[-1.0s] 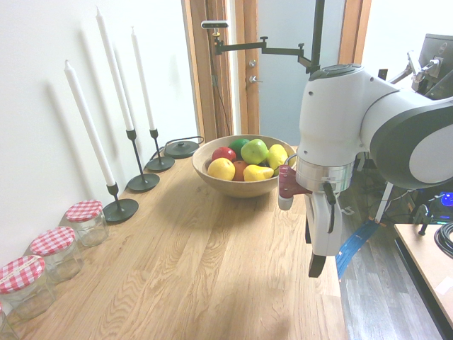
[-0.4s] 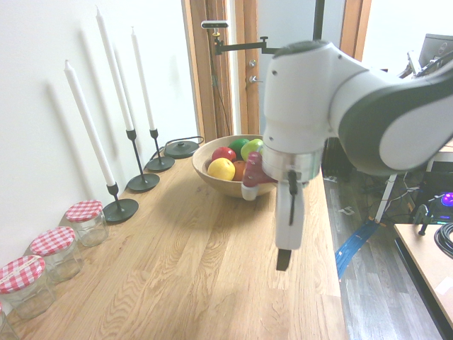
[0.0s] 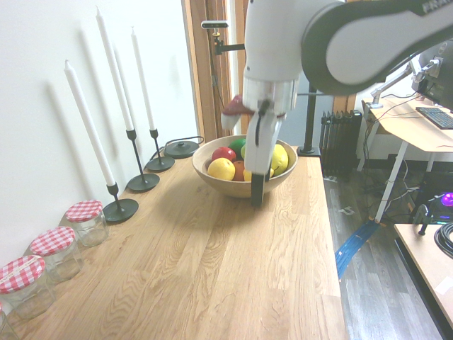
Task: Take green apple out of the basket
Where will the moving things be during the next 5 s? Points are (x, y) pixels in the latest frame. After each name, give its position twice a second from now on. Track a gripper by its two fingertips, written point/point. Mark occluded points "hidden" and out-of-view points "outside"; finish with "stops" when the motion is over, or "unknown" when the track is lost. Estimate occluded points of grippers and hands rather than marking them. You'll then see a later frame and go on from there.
green apple: (254, 152) (254, 152) (254, 152) (254, 152) (255, 153) (252, 151) (232, 162) (203, 183) (174, 205) (201, 254) (207, 265)
gripper: (264, 181)/(257, 204) (260, 142)/(250, 156) (257, 137)/(247, 147) (263, 146)/(253, 156) (257, 148)/(247, 158) (252, 149)/(244, 157) (232, 124)/(223, 131) (181, 127)/(170, 139) (168, 190)/(156, 210) (194, 240)/(184, 263) (202, 253)/(191, 275)

